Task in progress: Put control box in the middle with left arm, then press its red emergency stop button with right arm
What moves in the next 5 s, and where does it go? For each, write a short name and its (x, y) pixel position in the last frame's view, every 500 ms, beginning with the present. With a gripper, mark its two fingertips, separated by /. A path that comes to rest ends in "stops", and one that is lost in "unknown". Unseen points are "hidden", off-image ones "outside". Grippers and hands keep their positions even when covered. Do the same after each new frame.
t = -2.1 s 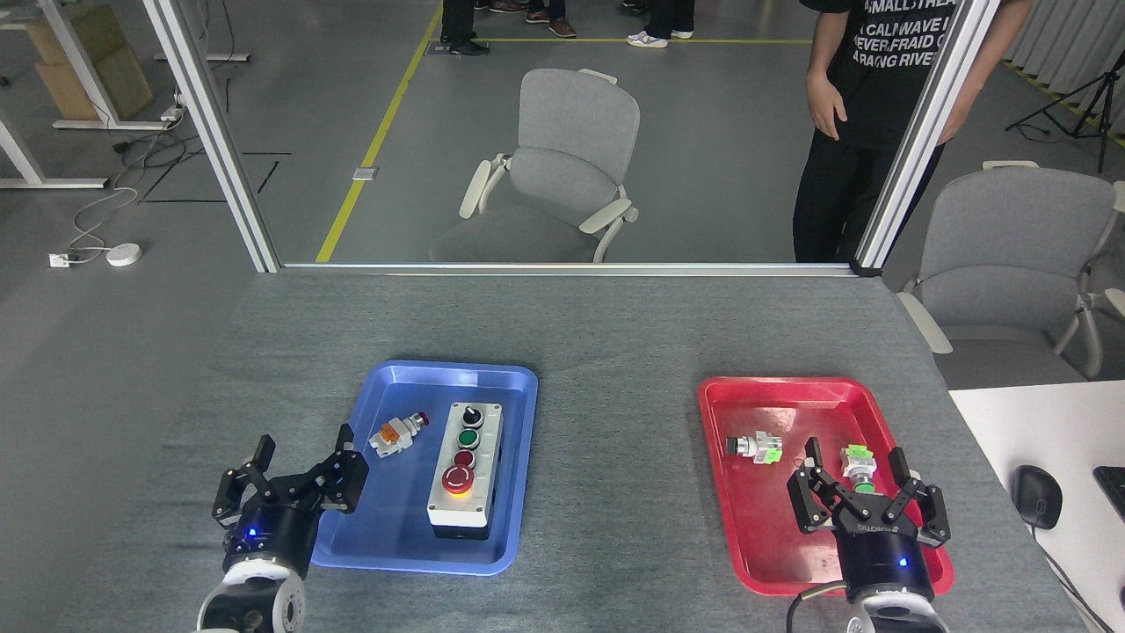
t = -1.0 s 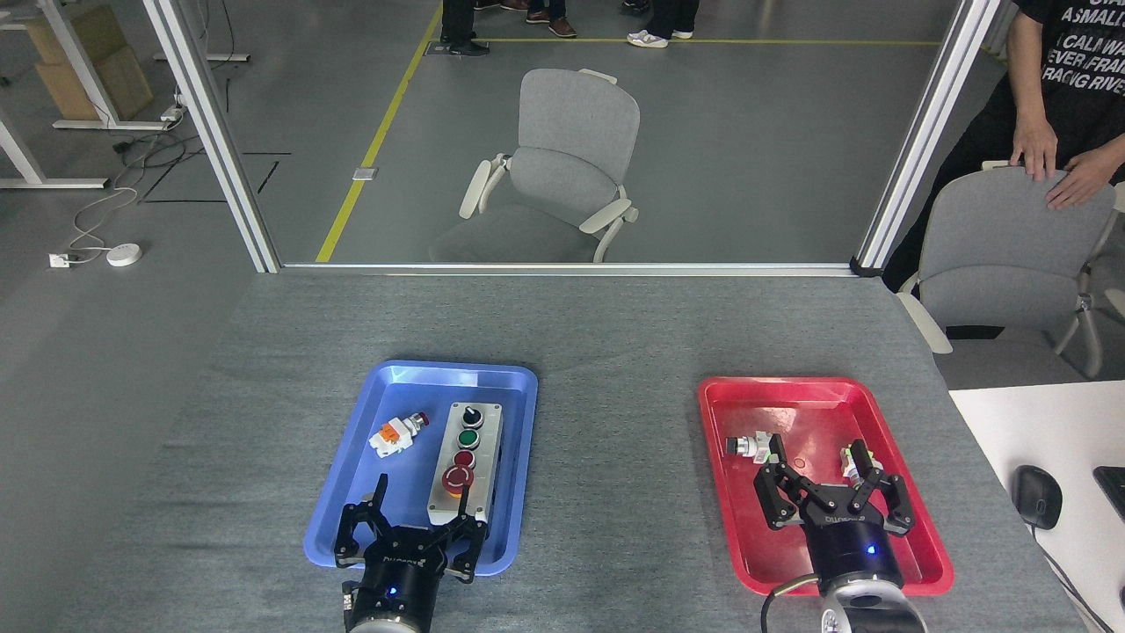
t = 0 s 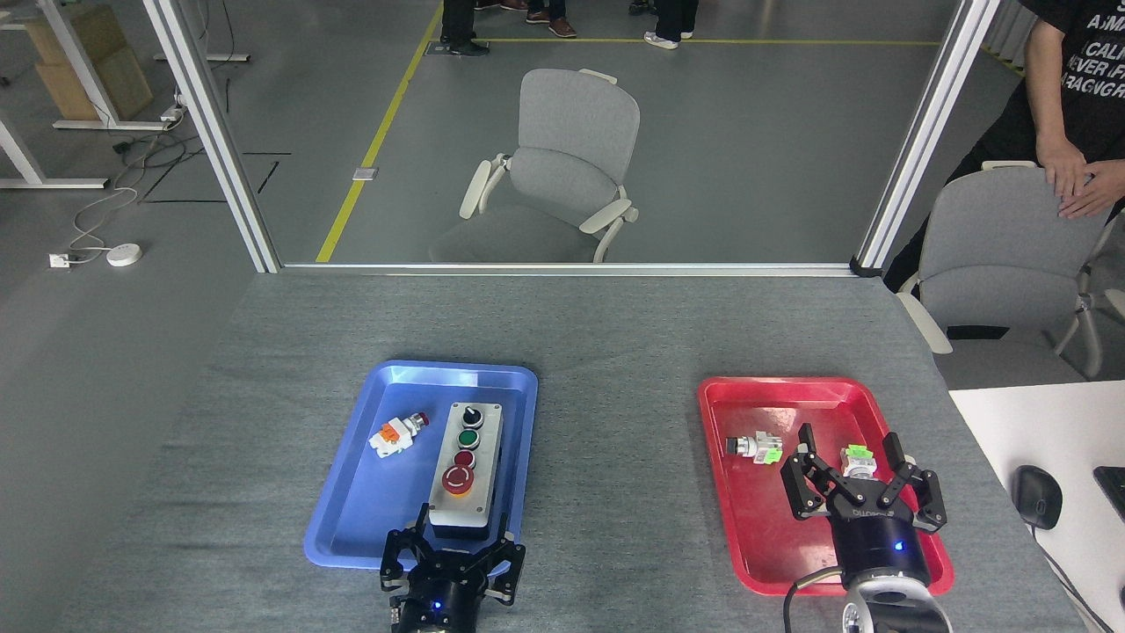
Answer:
grey control box with buttons: (466, 468) (466, 468) (466, 468) (466, 468) (466, 468) (466, 455) (484, 431) (568, 431) (600, 440) (613, 436) (613, 440)
robot's left gripper: (424, 507)/(496, 512) (426, 500)/(495, 505) (424, 494)/(493, 497) (425, 489)/(492, 492) (431, 481)/(490, 481) (458, 472)/(458, 472) (469, 436)/(469, 436) (564, 448)/(564, 448) (585, 434)/(585, 434) (605, 449)/(607, 450) (578, 439)/(626, 459)
robot's right gripper: (882, 432)/(806, 426) (885, 433)/(808, 426) (879, 433)/(803, 426) (876, 432)/(800, 426) (876, 430)/(800, 424) (865, 426)/(790, 422) (868, 425)/(792, 421) (863, 429)/(787, 427) (855, 437)/(780, 435) (852, 451)/(778, 450) (850, 453)/(778, 452)

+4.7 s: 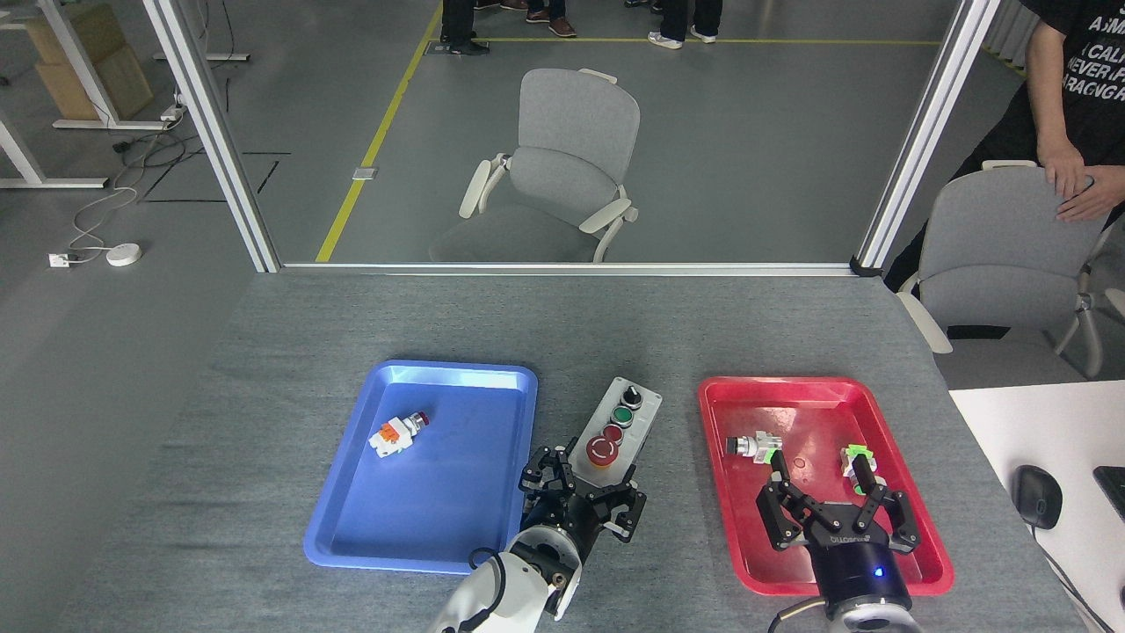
grey control box with buttons: (615, 438) (612, 441) (618, 456) (615, 466) stops
robot's left gripper: (590, 442)/(620, 455) (583, 444)/(620, 460) (584, 457)/(632, 481) (579, 458)/(639, 487) (558, 482)/(622, 507) (458, 447)/(527, 458) (300, 397)/(371, 387) (277, 392)/(347, 382) (267, 397)/(335, 386) stops
robot's right gripper: (850, 453)/(778, 452) (851, 452)/(778, 451) (850, 453)/(778, 452) (847, 458)/(775, 456) (813, 456)/(752, 456) (734, 451)/(726, 451) (656, 459)/(656, 459) (615, 469)/(615, 469) (615, 476)/(615, 476) (725, 423)/(654, 434) (837, 423)/(762, 425)

